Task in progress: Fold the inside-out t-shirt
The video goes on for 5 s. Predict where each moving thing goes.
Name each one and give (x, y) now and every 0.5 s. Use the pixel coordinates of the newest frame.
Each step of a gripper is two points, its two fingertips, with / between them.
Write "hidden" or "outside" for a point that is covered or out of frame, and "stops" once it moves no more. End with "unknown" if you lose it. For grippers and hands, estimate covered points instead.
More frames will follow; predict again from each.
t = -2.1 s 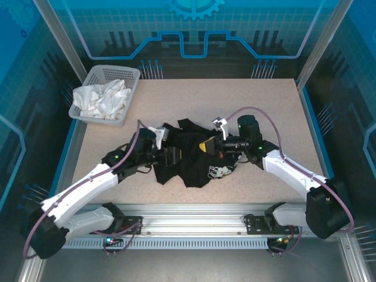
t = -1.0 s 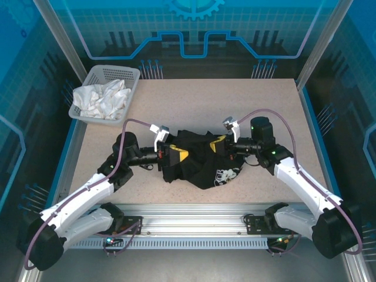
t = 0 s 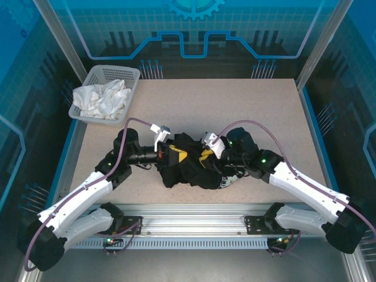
robot's left gripper: (186, 153)/(186, 154) (186, 152)/(186, 152) (179, 146)/(180, 146) (163, 141)/(171, 143) (180, 148)/(187, 151) (183, 146)/(183, 146) (180, 143)/(180, 143) (170, 140)/(176, 143) (178, 139)/(188, 148) (187, 145)/(192, 150) (191, 143)/(192, 143)
robot's right gripper: (201, 159)/(203, 155) (198, 157)/(198, 157) (201, 151)/(201, 151) (194, 145)/(194, 145) (196, 143)/(196, 143) (208, 143)/(208, 142) (205, 146)/(205, 146) (200, 143)/(200, 143) (201, 146)/(201, 146) (202, 148)/(202, 148) (201, 155)/(206, 147)

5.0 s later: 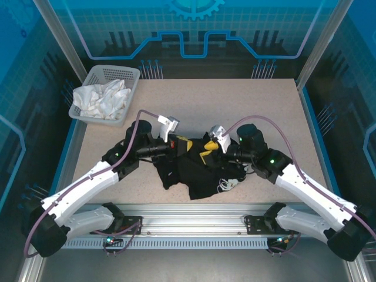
robot's left gripper: (191, 143)/(192, 143) (188, 140)/(188, 141) (178, 137)/(183, 140) (176, 146)/(186, 153) (193, 158)/(193, 158) (190, 160)/(190, 160) (189, 159)/(189, 159) (188, 159)/(188, 159) (186, 159)/(186, 159) (183, 154)/(184, 156) (168, 148)/(179, 154)
robot's right gripper: (201, 154)/(206, 147) (198, 154)/(198, 154) (196, 145)/(196, 145) (201, 139)/(201, 139) (209, 138)/(209, 138) (213, 141)/(214, 141) (211, 147)/(215, 141) (195, 147)/(199, 142) (199, 137)/(199, 137) (206, 138)/(206, 138) (202, 136)/(202, 136)

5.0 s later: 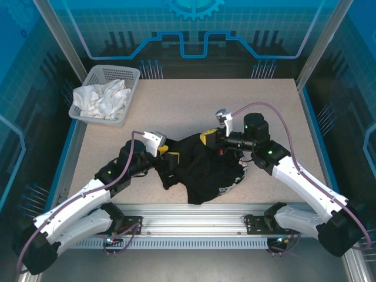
robot's left gripper: (168, 148)/(179, 154) (169, 148)/(183, 155) (177, 150)/(189, 159) (190, 155)/(190, 155) (190, 157)/(190, 157) (189, 157)/(190, 157) (189, 157)/(189, 157) (187, 158)/(187, 158) (178, 155)/(179, 156) (159, 152)/(169, 153) (162, 150)/(170, 150)
robot's right gripper: (202, 136)/(202, 136) (201, 136)/(201, 136) (200, 136)/(200, 136) (205, 134)/(206, 134) (207, 136)/(207, 135) (206, 147)/(211, 141) (196, 156)/(201, 150) (207, 144)/(207, 144) (199, 144)/(199, 144) (191, 147)/(191, 147) (190, 146)/(190, 146)

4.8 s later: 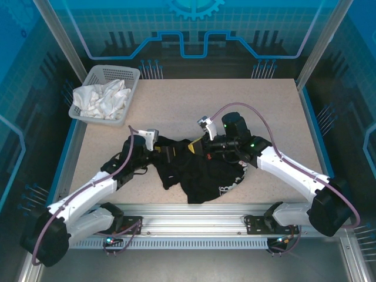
robot's left gripper: (161, 149)/(173, 150) (164, 150)/(167, 150) (172, 148)/(172, 148) (176, 152)/(177, 152) (192, 172)/(193, 173) (192, 172)/(196, 180) (190, 174)/(192, 185) (193, 171)/(193, 181) (196, 173)/(195, 181) (196, 174)/(196, 174) (188, 158)/(188, 158)
robot's right gripper: (190, 147)/(190, 146) (194, 144)/(194, 144) (206, 139)/(206, 139) (218, 136)/(218, 136) (225, 142)/(225, 142) (223, 145)/(223, 145) (222, 144)/(222, 144) (221, 144)/(221, 144) (221, 144)/(221, 144) (221, 144)/(221, 144) (223, 131)/(224, 131)

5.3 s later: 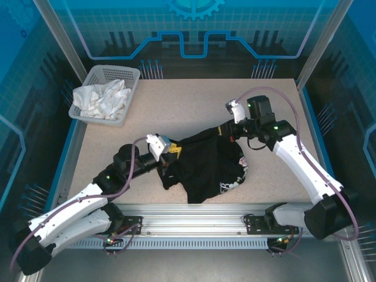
black t-shirt with floral print: (203, 163) (199, 158) (194, 152) (186, 142) (177, 133) (187, 150) (187, 150) (187, 149) (183, 144) (182, 148) (183, 149)
robot's left gripper: (180, 148)/(180, 148) (164, 137)/(164, 137) (159, 132)/(159, 132) (128, 95)/(128, 95) (109, 86)/(110, 86) (127, 119)/(127, 119) (130, 122)/(130, 122) (122, 114)/(122, 114) (100, 105)/(100, 105) (110, 122)/(110, 122) (117, 122)/(117, 122)
robot's right gripper: (220, 129)/(220, 129) (224, 140)/(233, 138) (231, 141)/(231, 141) (264, 102)/(264, 102) (237, 142)/(237, 142) (220, 150)/(231, 149) (210, 150)/(217, 149) (235, 121)/(235, 121) (226, 154)/(226, 154) (233, 157)/(242, 157) (239, 154)/(248, 155)

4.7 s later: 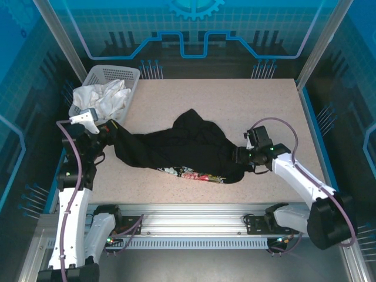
black t-shirt with floral print: (182, 149) (183, 149) (183, 149) (184, 149) (187, 134) (187, 116) (186, 120) (175, 114) (164, 118) (198, 140) (204, 136)
robot's left gripper: (112, 122)/(112, 122) (118, 122)/(118, 122) (118, 121)/(118, 121) (118, 121)/(119, 121) (108, 101)/(109, 101) (37, 57)/(37, 56) (80, 46)/(80, 46) (76, 40)/(76, 40) outside outside (153, 52)/(155, 51)
robot's right gripper: (237, 156)/(247, 157) (233, 156)/(241, 156) (221, 157)/(229, 156) (226, 155)/(226, 155) (266, 110)/(266, 110) (308, 85)/(308, 85) (287, 83)/(287, 83) (302, 70)/(302, 70) (369, 82)/(370, 82) (336, 54)/(336, 54) (270, 64)/(273, 64)

